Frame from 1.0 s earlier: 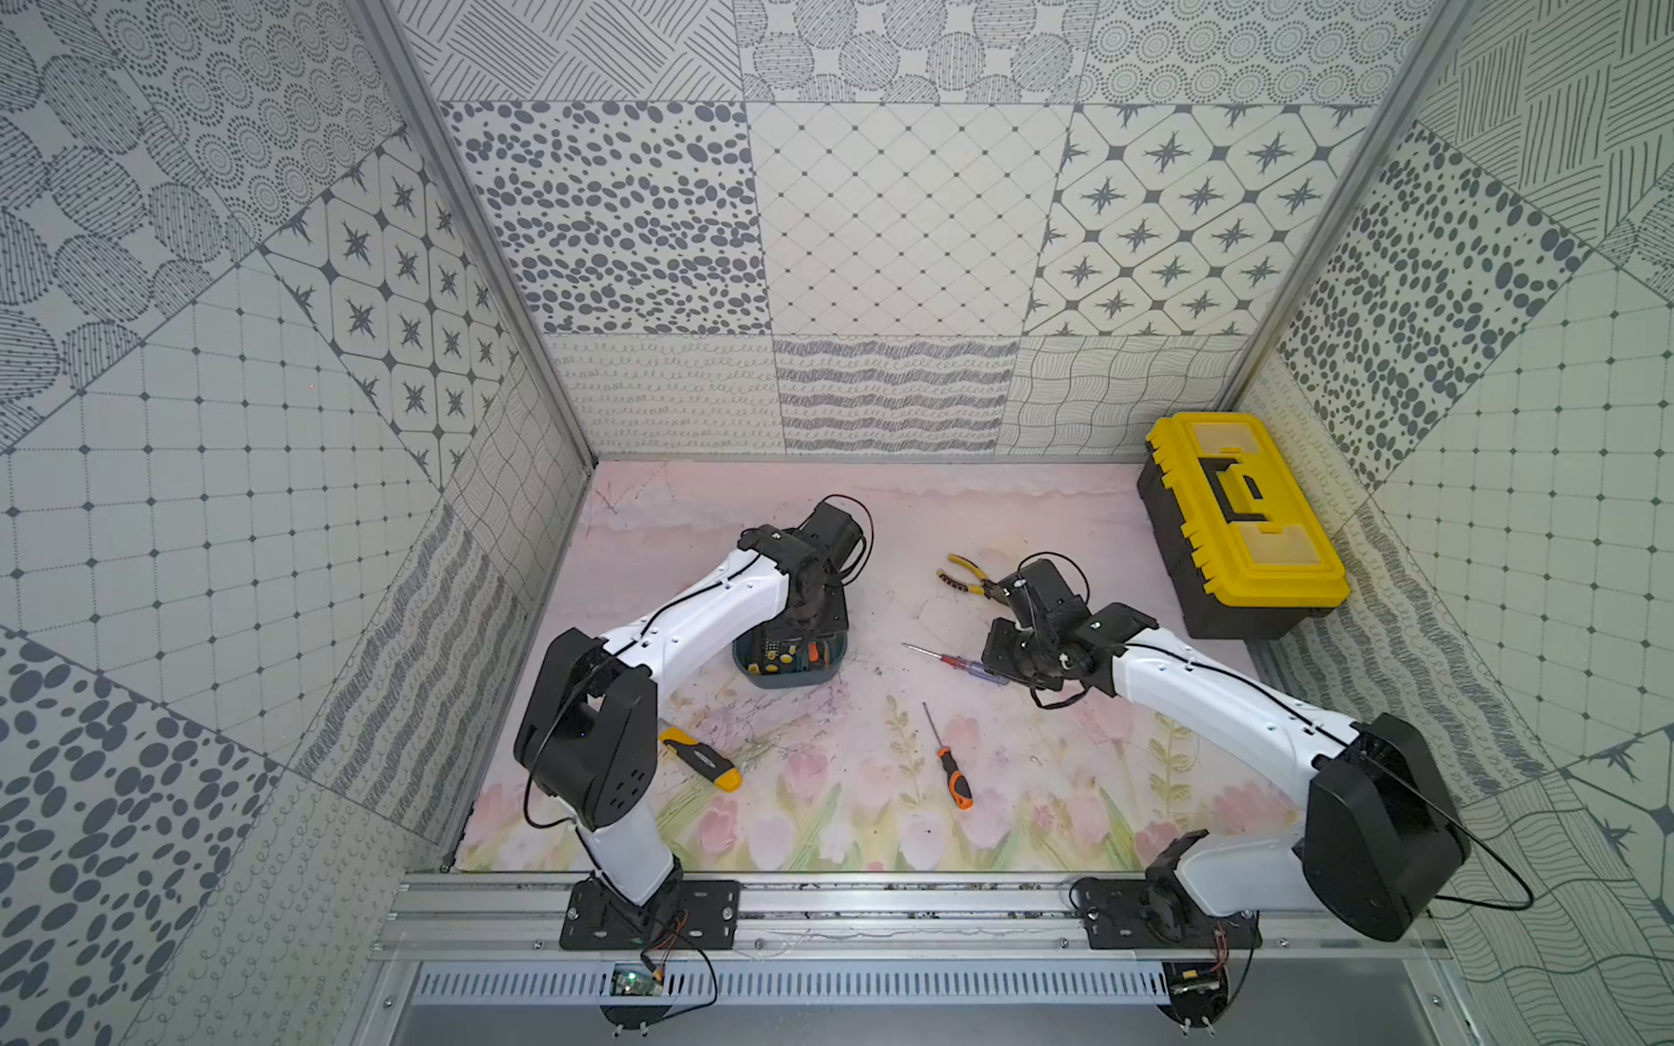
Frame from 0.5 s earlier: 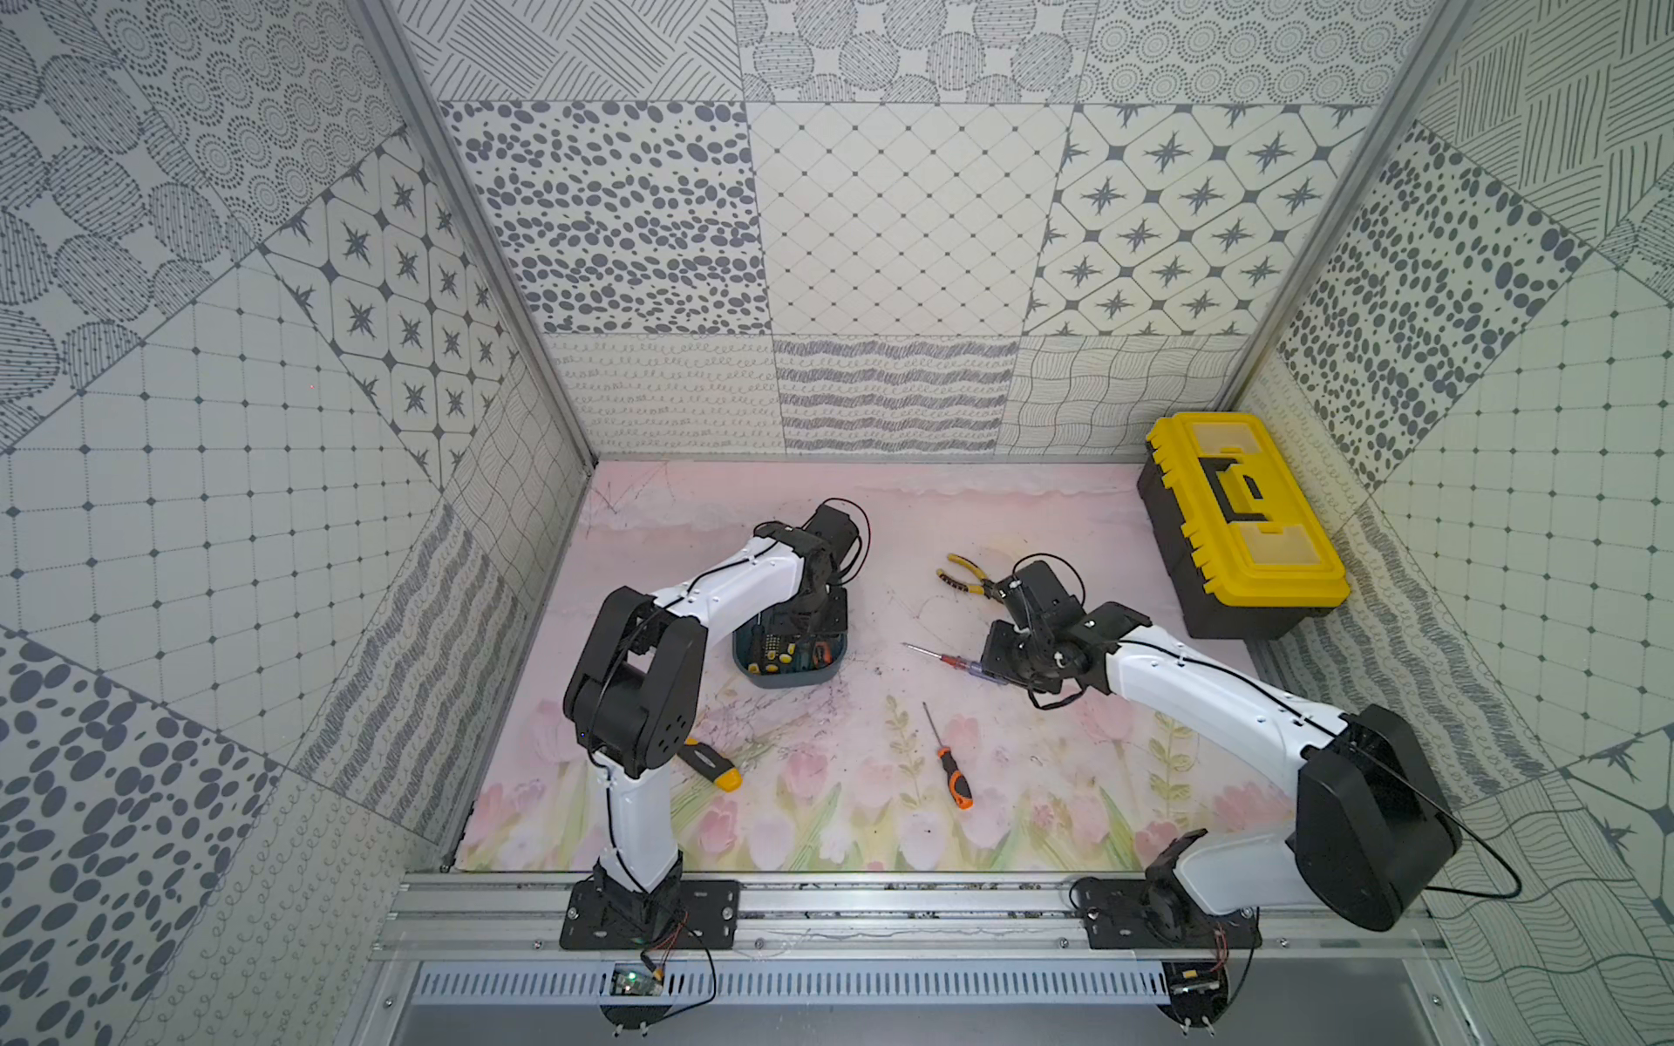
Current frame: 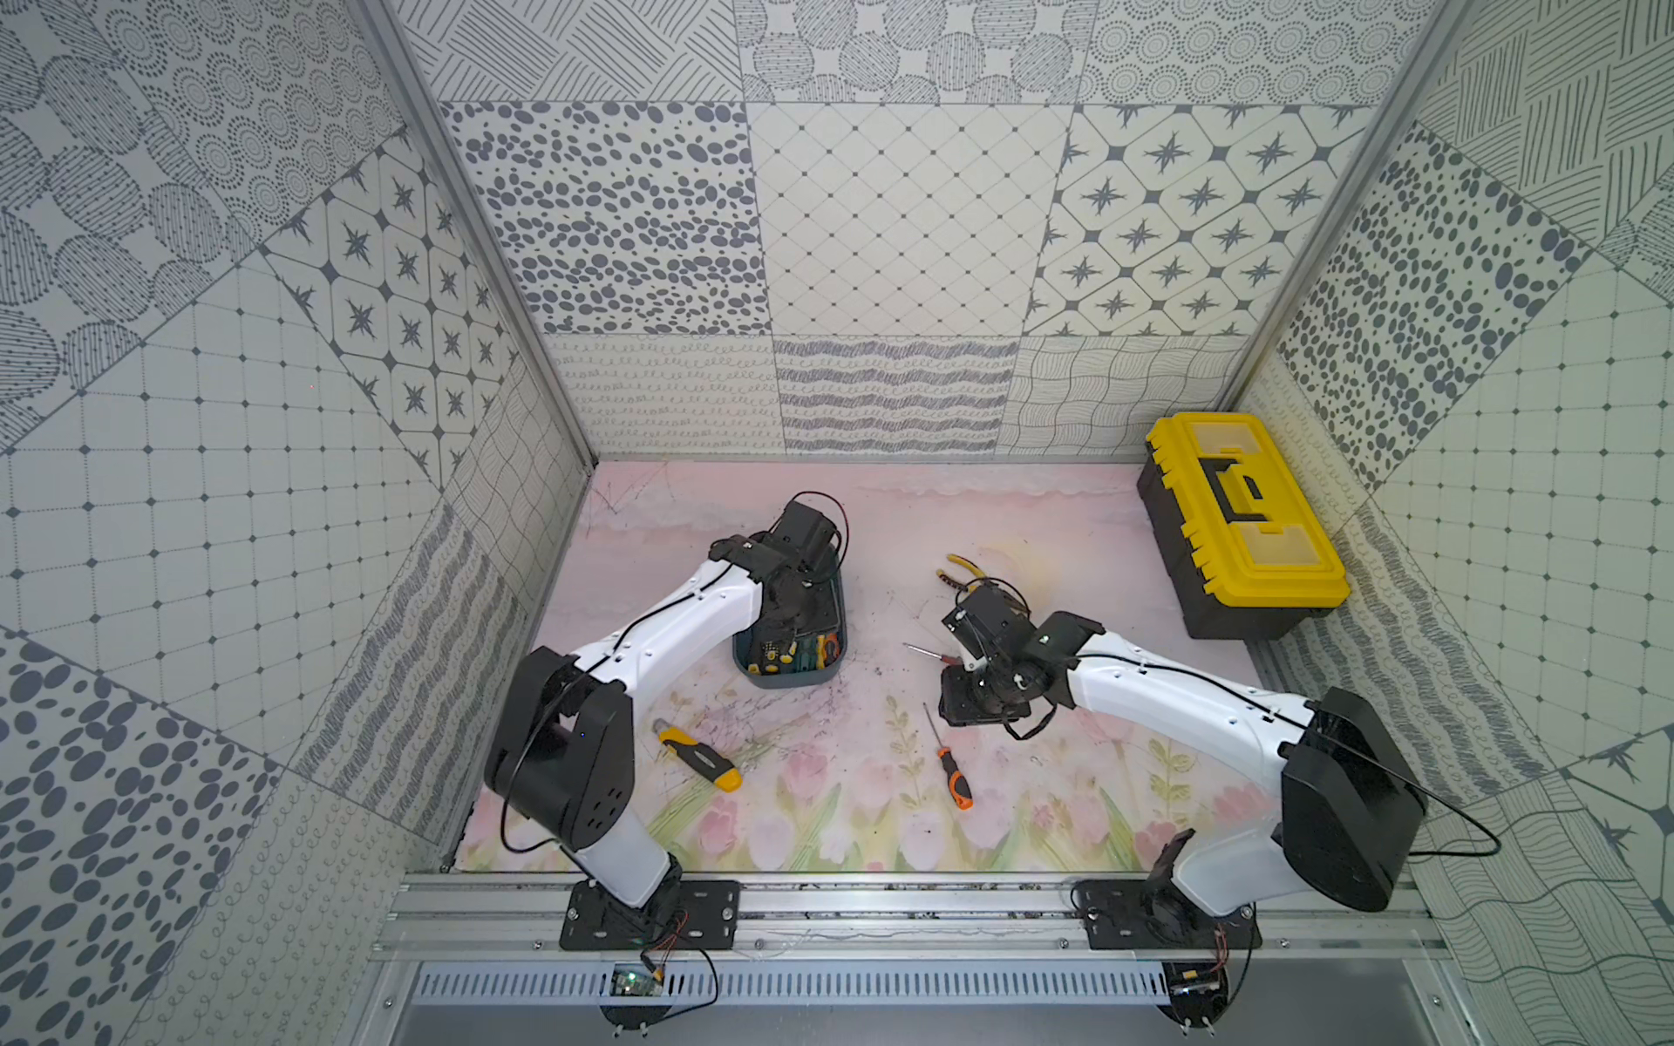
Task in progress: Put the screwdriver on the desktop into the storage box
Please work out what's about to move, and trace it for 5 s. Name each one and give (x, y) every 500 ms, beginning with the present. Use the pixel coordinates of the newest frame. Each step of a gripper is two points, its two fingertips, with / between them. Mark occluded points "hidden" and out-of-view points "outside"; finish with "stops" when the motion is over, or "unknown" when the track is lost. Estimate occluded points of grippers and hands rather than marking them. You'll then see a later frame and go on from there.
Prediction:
orange and black screwdriver: (949, 758) (949, 758) (949, 758) (921, 706) (813, 620) stops
robot's left gripper: (803, 630)/(830, 624) (784, 665)/(808, 648) (776, 674)/(798, 654) (763, 670)/(784, 649) (728, 658)/(747, 637) (719, 660)/(741, 640) (719, 660)/(742, 640) (724, 663)/(747, 643) (726, 672)/(748, 651) stops
robot's right gripper: (940, 713)/(968, 712) (941, 768)/(966, 762) (942, 764)/(955, 760) (912, 710)/(925, 706) (798, 616)/(811, 614) (797, 612)/(810, 612) (813, 594)/(843, 592) (928, 648)/(950, 631) (949, 672)/(968, 650) stops

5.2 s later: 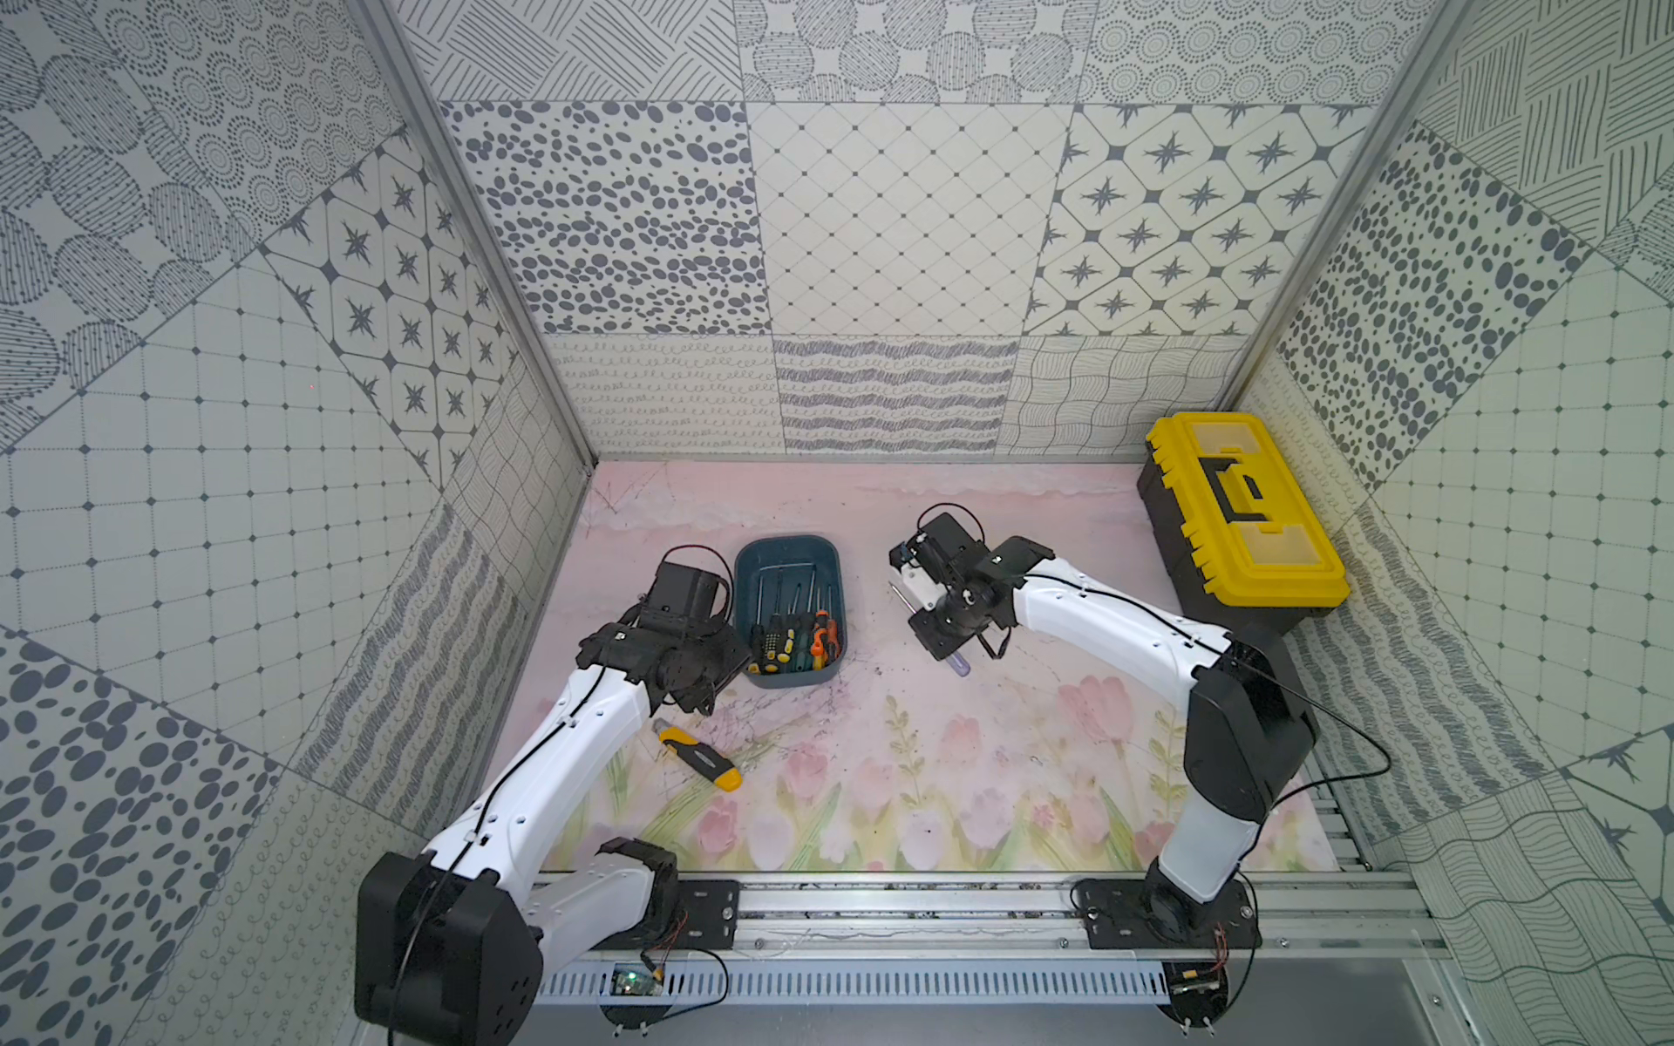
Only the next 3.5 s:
purple and red screwdriver: (936, 633) (815, 600) (801, 608) (798, 612) (798, 612) (798, 612) (802, 608) (807, 600)
robot's left gripper: (722, 677)/(744, 654) (718, 678)/(740, 656) (713, 681)/(737, 659) (679, 663)/(725, 629) (648, 658)/(712, 635) (645, 659)/(711, 644) (663, 640)/(726, 634) (680, 626)/(740, 623)
robot's right gripper: (923, 641)/(934, 633) (790, 602)/(802, 605) (784, 611)/(808, 616) (972, 574)/(1004, 580) (1125, 648)/(1180, 662) (1092, 608)/(1138, 614) (1081, 592)/(1142, 599) (1081, 592)/(1141, 600)

